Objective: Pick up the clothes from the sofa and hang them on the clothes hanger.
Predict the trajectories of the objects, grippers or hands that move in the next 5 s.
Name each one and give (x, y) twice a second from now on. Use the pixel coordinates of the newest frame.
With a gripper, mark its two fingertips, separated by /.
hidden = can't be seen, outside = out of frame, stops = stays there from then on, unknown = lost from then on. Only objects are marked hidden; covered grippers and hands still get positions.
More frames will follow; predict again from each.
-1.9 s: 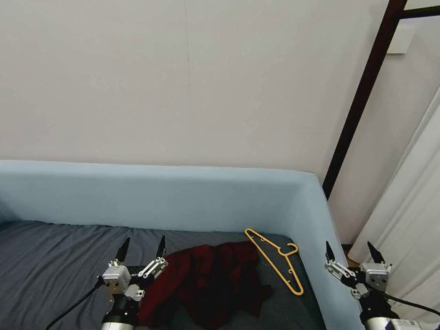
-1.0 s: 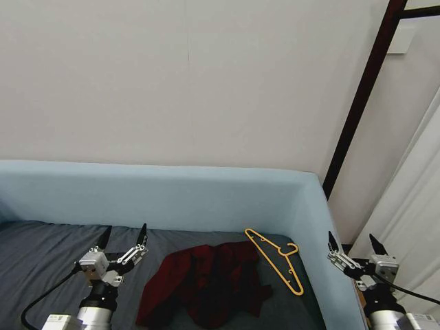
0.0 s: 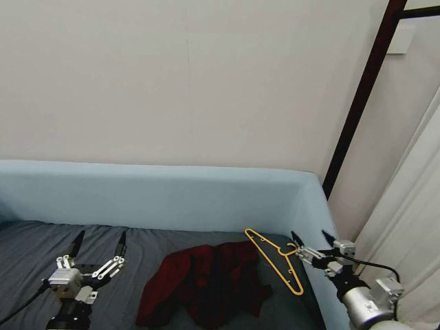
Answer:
dark red plaid shirt: (205, 283) (205, 283) (205, 283) (205, 283) (205, 283) (205, 283) (214, 275) (245, 225) (255, 201) (245, 208) (256, 204)
robot's left gripper: (82, 233)/(120, 234) (47, 237)/(92, 237) (13, 243)/(64, 242) outside/(33, 251) outside/(36, 247) outside/(50, 245) (15, 250)/(62, 245) (35, 243)/(78, 238) (30, 240)/(74, 235) (29, 239)/(73, 234) (29, 243)/(73, 238)
robot's right gripper: (319, 234)/(292, 234) (261, 259)/(242, 248) (247, 278)/(228, 267) (226, 280)/(210, 268) (212, 284)/(199, 277) (213, 281)/(209, 280) (221, 244)/(221, 244) (249, 152)/(249, 152) (265, 93)/(265, 93) (263, 98)/(263, 98) (260, 107)/(260, 107)

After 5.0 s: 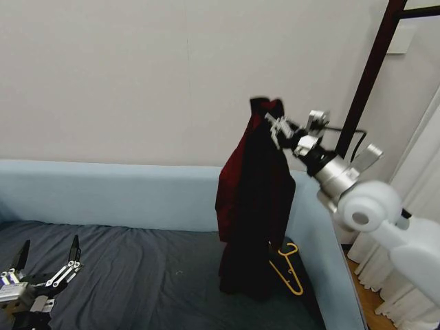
dark red plaid shirt: (256, 204) (234, 283) stops
robot's left gripper: (29, 243)/(73, 238) (30, 251)/(75, 246) (27, 255)/(72, 249) (40, 251)/(82, 246) (41, 252)/(83, 247) (46, 252)/(87, 246) (50, 249)/(91, 245) (127, 253)/(152, 265) (179, 295)/(195, 319) (188, 311)/outside (192, 315)/outside
robot's right gripper: (260, 107)/(260, 107) (229, 272)/(229, 272) (220, 291)/(217, 294) (232, 291)/(217, 298) (243, 290)/(222, 296) (239, 290)/(227, 294) (233, 292)/(232, 292) (232, 290)/(232, 290) (236, 286)/(236, 286) (233, 290)/(232, 290) (232, 291)/(232, 291)

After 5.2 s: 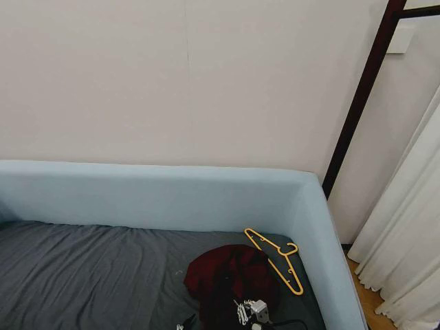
dark red plaid shirt: (232, 285) (232, 285) (232, 285) (225, 274) (215, 259) (210, 231) (205, 275) (199, 295) (199, 298) stops
robot's left gripper: (195, 317)/outside (203, 320)/(212, 328) (202, 324)/(202, 324) (180, 281)/(180, 281) (158, 212)/(158, 212) (135, 157)/(135, 157) (157, 223)/(157, 224) (181, 285)/(182, 286) (166, 286)/(180, 297) (161, 301)/(182, 316) (166, 308)/(185, 313)
robot's right gripper: (232, 291)/(232, 292) (232, 290)/(232, 290) (232, 289)/(232, 289) (237, 266)/(237, 266) (245, 215)/(245, 215) (260, 158)/(260, 158) (243, 213)/(243, 213) (225, 253)/(225, 254) stops

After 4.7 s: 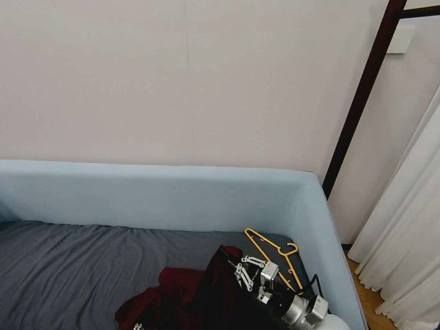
dark red plaid shirt: (199, 298) (199, 299) (199, 299) (199, 299) (202, 290) (198, 255) (192, 233) (191, 279) (187, 284) (184, 287) (185, 291)
robot's left gripper: (157, 310)/(177, 324) (177, 311)/(196, 316) (191, 317)/(203, 320) (191, 317)/(192, 317) (184, 298)/(184, 298) (142, 184)/(142, 184) (113, 141)/(113, 141) (150, 203)/(150, 204) (148, 210)/(148, 210) stops
robot's right gripper: (223, 249)/(223, 249) (224, 252)/(224, 252) (226, 252)/(226, 252) (228, 253)/(228, 253) (232, 248)/(232, 248) (249, 197)/(249, 197) (258, 173)/(258, 173) (242, 279)/(242, 279) (256, 294)/(249, 306) (283, 256)/(263, 260) (294, 258)/(274, 258)

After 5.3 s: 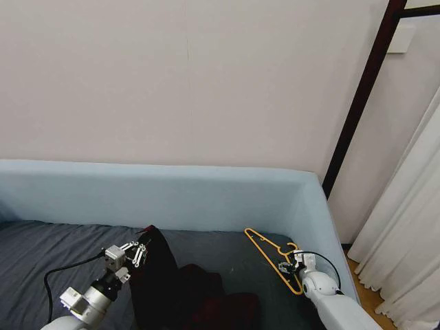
yellow clothes hanger: (277, 260) (277, 260) (277, 258) (277, 240) (268, 219) (251, 222) (233, 237) (214, 253) (204, 260) (198, 262) (190, 262)
robot's left gripper: (153, 229)/(153, 229) (155, 230)/(155, 230) (156, 231)/(156, 231) (158, 231)/(158, 231) (156, 230)/(156, 230) (145, 223)/(145, 223) (151, 217)/(151, 217) (167, 227)/(167, 228) (185, 244)/(185, 244) (174, 233)/(174, 233) (192, 250)/(192, 250)
robot's right gripper: (301, 261)/(281, 261) (297, 268)/(286, 269) (293, 268)/(289, 268) (295, 253)/(290, 254) (296, 232)/(291, 234) (280, 225)/(275, 229) (261, 260)/(256, 264) (245, 267)/(240, 271) (238, 260)/(234, 264) (244, 260)/(240, 264) (227, 263)/(223, 267)

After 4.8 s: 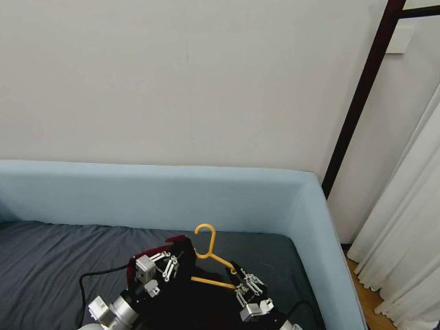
dark red plaid shirt: (184, 292) (173, 292) (170, 287) (176, 286) (171, 292) (165, 297) (160, 301) (160, 301) (158, 299) stops
yellow clothes hanger: (195, 263) (184, 260) (187, 252) (192, 250) (181, 258) (167, 266) (159, 273) (156, 272) (151, 258) (149, 253) (149, 252)
robot's left gripper: (187, 241)/(187, 241) (195, 258)/(195, 258) (190, 258)/(194, 262) (155, 250)/(167, 277) (139, 234)/(146, 267) (135, 262)/(133, 292) (133, 277)/(132, 287) (133, 281)/(133, 283) (130, 270)/(130, 271) (126, 264)/(126, 265) (126, 263)/(126, 264)
robot's right gripper: (233, 265)/(229, 269) (224, 257)/(220, 262) (226, 252)/(222, 256) (229, 248)/(225, 253) (219, 257)/(215, 261) (204, 265)/(200, 269) (200, 268)/(196, 273) (201, 266)/(196, 271) (205, 273)/(187, 295) (204, 311)/outside (198, 322)/(178, 324)

